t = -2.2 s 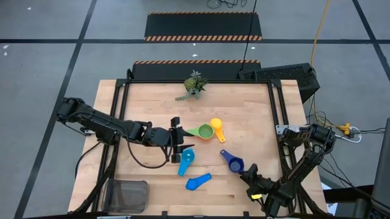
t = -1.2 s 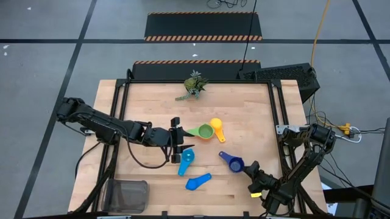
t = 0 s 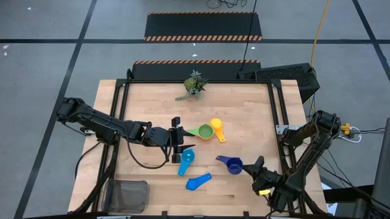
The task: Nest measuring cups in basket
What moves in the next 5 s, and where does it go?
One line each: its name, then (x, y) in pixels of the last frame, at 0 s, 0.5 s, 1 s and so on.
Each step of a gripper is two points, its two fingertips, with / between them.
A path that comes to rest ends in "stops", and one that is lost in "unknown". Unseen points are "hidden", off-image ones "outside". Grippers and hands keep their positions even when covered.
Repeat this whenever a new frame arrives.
purple measuring cup: (232, 164) (232, 152) (230, 151) (227, 151) (225, 150) (225, 152) (225, 152) (223, 149) stops
robot's left gripper: (195, 136)/(196, 144) (198, 136)/(198, 146) (201, 131)/(202, 149) (208, 138)/(208, 153) (206, 136)/(207, 153) (206, 141)/(207, 150) (203, 139)/(205, 150) (204, 140)/(205, 148) (204, 139)/(205, 147) (205, 142)/(205, 143) (205, 141)/(205, 141)
robot's right gripper: (243, 166)/(243, 166) (247, 155)/(247, 155) (247, 140)/(247, 140) (240, 148)/(240, 148) (243, 149)/(243, 149) (243, 152)/(243, 152) (242, 152)/(242, 152) (239, 148)/(239, 148) stops

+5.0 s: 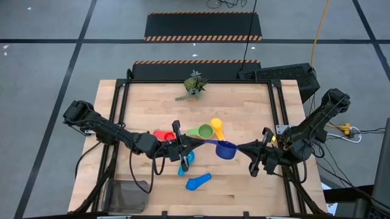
purple measuring cup: (222, 148) (215, 142) (207, 136) (201, 131) stops
robot's left gripper: (205, 141)/(205, 141) (203, 135)/(203, 135) (195, 130)/(195, 130) (190, 129)/(190, 129) (190, 129)/(190, 129) (190, 126)/(190, 127) (190, 126)/(190, 127) (190, 126)/(190, 128) (190, 128)/(189, 130) (189, 126)/(189, 128) (189, 122)/(188, 129)
robot's right gripper: (238, 148)/(239, 146) (241, 134)/(246, 127) (241, 134)/(246, 127) (241, 134)/(246, 127) stops

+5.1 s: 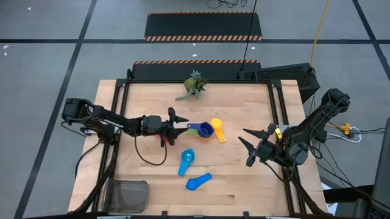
robot's left gripper: (189, 121)/(188, 129) (185, 118)/(186, 128) (185, 120)/(186, 128) (189, 120)/(190, 134) (191, 122)/(192, 136) (191, 127)/(192, 138) (191, 128)/(191, 133) (188, 127)/(189, 135) (184, 124)/(184, 132) (184, 115)/(185, 125) (185, 110)/(187, 121)
robot's right gripper: (240, 136)/(244, 129) (240, 136)/(244, 129) (239, 136)/(244, 129) (238, 136)/(243, 129) (238, 136)/(243, 129) (238, 136)/(243, 129) (238, 136)/(243, 129) (238, 136)/(243, 129) (238, 136)/(242, 129) (224, 135)/(229, 128) (218, 139)/(219, 131)

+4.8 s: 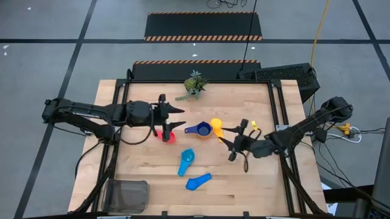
yellow measuring cup: (218, 128) (218, 128) (218, 128) (218, 128) (218, 128) (218, 128) (218, 125) (219, 122) (221, 114) (220, 110) (219, 109)
robot's right gripper: (218, 136)/(221, 128) (217, 144)/(217, 137) (222, 145)/(221, 138) (223, 143)/(222, 136) (222, 141)/(222, 135) (222, 140)/(222, 135) (222, 139)/(222, 138) (222, 133)/(222, 133) (226, 124)/(226, 124) (227, 122)/(227, 122) (230, 123)/(230, 123)

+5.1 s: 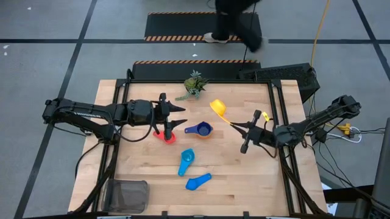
yellow measuring cup: (219, 109) (218, 115) (218, 123) (216, 125) (215, 125) (214, 125) (208, 127) (203, 129) (199, 129) (196, 127) (199, 121)
robot's left gripper: (185, 109)/(187, 119) (193, 113)/(194, 123) (205, 116)/(207, 127) (209, 116)/(210, 130) (209, 113)/(211, 120) (210, 117)/(210, 117) (202, 109)/(202, 110) (200, 122)/(200, 123) (193, 117)/(193, 118) (194, 120)/(194, 120) (194, 111)/(194, 112)
robot's right gripper: (231, 124)/(231, 124) (233, 130)/(233, 130) (235, 138)/(235, 138) (235, 139)/(235, 139) (231, 141)/(231, 141) (228, 141)/(228, 141) (227, 127)/(230, 121) (218, 131)/(220, 124) (202, 139)/(205, 133) (201, 136)/(204, 127) (200, 130)/(205, 120)

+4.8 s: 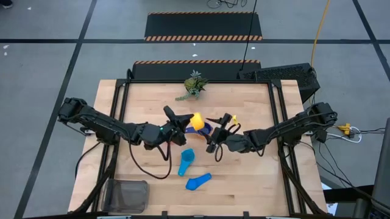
yellow measuring cup: (197, 122) (200, 119) (207, 116) (224, 110) (230, 113) (234, 116) (237, 117) (239, 119) (239, 119) (239, 115) (226, 105)
robot's left gripper: (194, 115)/(194, 115) (197, 112)/(197, 113) (196, 111)/(198, 115) (192, 108)/(197, 119) (213, 116)/(213, 126) (231, 126)/(230, 135) (231, 126)/(231, 135) (230, 128)/(229, 136) (230, 132)/(230, 133) (227, 129)/(227, 129) (208, 122)/(208, 122)
robot's right gripper: (200, 130)/(206, 119) (201, 127)/(203, 123) (204, 122)/(204, 122) (226, 116)/(226, 116) (229, 120)/(229, 120) (225, 125)/(225, 125) (227, 126)/(227, 126) (229, 127)/(229, 127) (229, 127)/(229, 127) (227, 127)/(227, 122) (233, 125)/(234, 117)

